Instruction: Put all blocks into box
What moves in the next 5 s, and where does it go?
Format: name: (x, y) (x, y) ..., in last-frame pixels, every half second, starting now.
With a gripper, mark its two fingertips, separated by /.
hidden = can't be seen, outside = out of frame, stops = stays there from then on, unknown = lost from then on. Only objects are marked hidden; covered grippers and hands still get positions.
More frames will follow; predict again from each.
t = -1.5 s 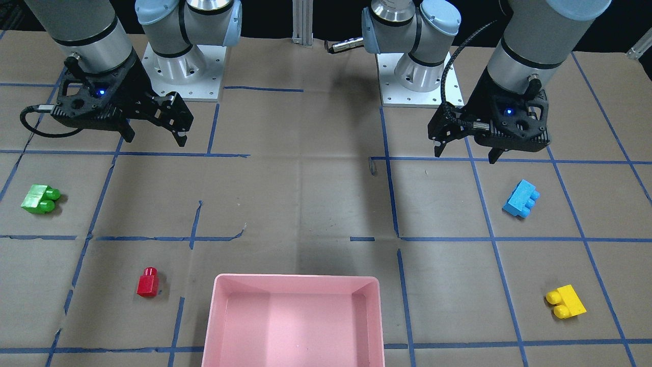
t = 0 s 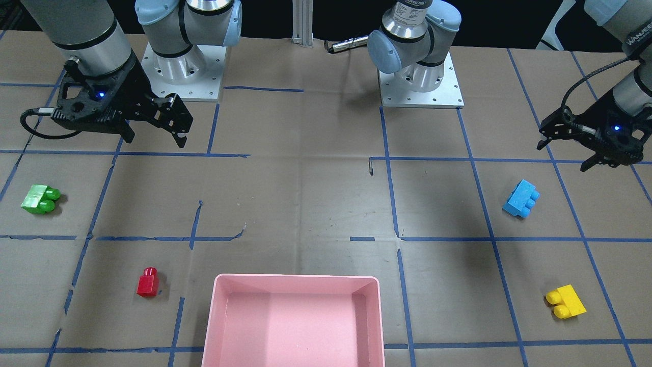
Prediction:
green block: (41, 199) (41, 199) (41, 199) (41, 199) (41, 200) (41, 201) (40, 202) (39, 202) (38, 202) (29, 205) (12, 210)
blue block: (522, 199) (522, 199) (522, 199) (521, 199) (521, 200) (521, 202) (521, 204) (522, 206) (534, 207) (538, 221) (532, 253)
robot's left gripper: (578, 168)/(538, 149) (575, 179)/(539, 158) (565, 187)/(531, 165) (549, 202)/(517, 182) (537, 211)/(507, 191) (534, 213)/(506, 195) (531, 211)/(509, 197) (529, 213)/(509, 200) (535, 214)/(515, 202) (568, 213)/(544, 200) (574, 235)/(544, 222)
robot's right gripper: (183, 146)/(135, 141) (130, 152)/(81, 151) (43, 159)/outside (35, 185)/outside (45, 196)/(4, 197) (52, 202)/(13, 203) (57, 203)/(19, 204) (59, 204)/(21, 204) (56, 201)/(21, 201) (54, 199)/(30, 199) (25, 198)/outside

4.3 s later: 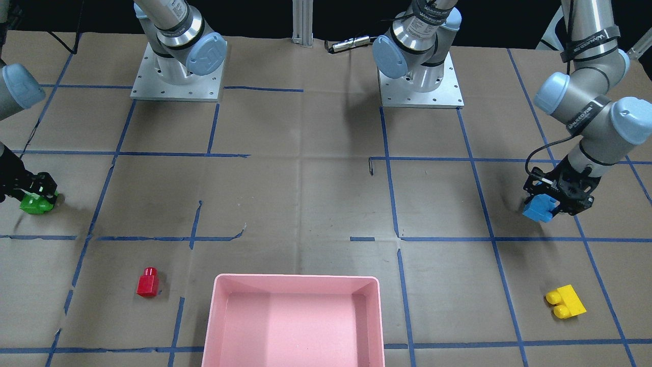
green block: (37, 203) (20, 208) (3, 213) (71, 245) (144, 280) (217, 314) (244, 328) (263, 340) stops
blue block: (541, 207) (535, 239) (529, 271) (472, 290) (413, 309) (353, 328) (349, 331) (354, 331) stops
robot's left gripper: (549, 214)/(527, 202) (583, 217)/(556, 204) (541, 271)/(508, 260) (447, 335)/(412, 330) (376, 330)/(344, 329) (373, 330)/(331, 333) (395, 333)/(345, 340) (492, 339)/(439, 341) (618, 320)/(570, 326) outside/(623, 316) (621, 305)/(588, 320)
robot's right gripper: (54, 201)/(28, 201) (42, 196)/(17, 196) (17, 214)/outside (79, 267)/(43, 284) (182, 293)/(154, 317) (248, 305)/(224, 329) (271, 309)/(242, 338) (266, 305)/(229, 340) (187, 293)/(142, 318) (144, 274)/(97, 280) (151, 275)/(108, 273)

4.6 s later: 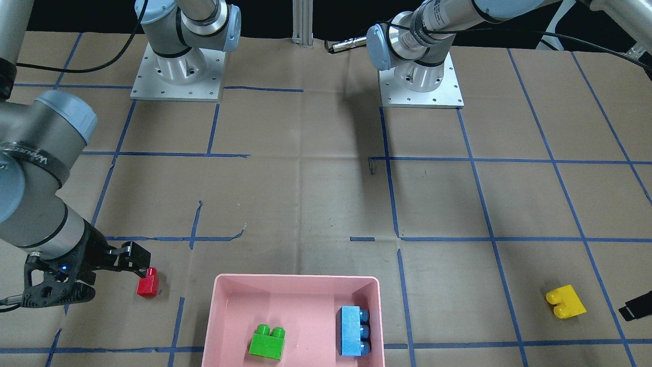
red block: (149, 282) (149, 282) (149, 282) (149, 282) (137, 283) (124, 285) (114, 285) hidden hidden hidden hidden
yellow block: (565, 302) (565, 302) (565, 302) (565, 302) (572, 302) (578, 302) (583, 303) (578, 302) (573, 302) (524, 305) (425, 314)
robot's left gripper: outside/(618, 317) (609, 302)/(578, 317) (584, 297)/(554, 310) (573, 294)/(544, 307) (571, 297)/(546, 308) (573, 299)/(554, 308) (591, 302)/(571, 310) (626, 293)/(600, 299) (616, 290)/(583, 292) (528, 298)/(492, 299) (425, 307)/(391, 310)
robot's right gripper: (145, 274)/(98, 277) (154, 276)/(112, 273) (167, 287)/(126, 285) (169, 291)/(129, 290) (162, 290)/(134, 289) (150, 288)/(135, 287) (126, 293)/(107, 292) (190, 320)/(171, 323) outside (286, 366)/outside (285, 366)/outside

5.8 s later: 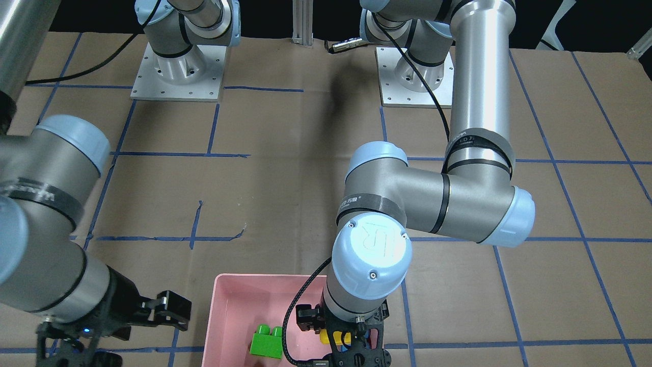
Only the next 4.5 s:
yellow block: (336, 334) (332, 347) (329, 357) stops
robot's left gripper: (350, 327)/(318, 330) (366, 330)/(316, 334) (464, 303)/(411, 305) (495, 210)/(444, 210) (479, 155)/(431, 154) (469, 145)/(422, 144) (460, 144)/(412, 142) (463, 145)/(415, 142) (469, 145)/(421, 143) (470, 145)/(422, 142)
robot's right gripper: (174, 318)/(120, 327) (146, 219)/(88, 227) (199, 139)/(146, 149) (223, 130)/(175, 139) (211, 129)/(163, 136) (207, 129)/(159, 136) stops

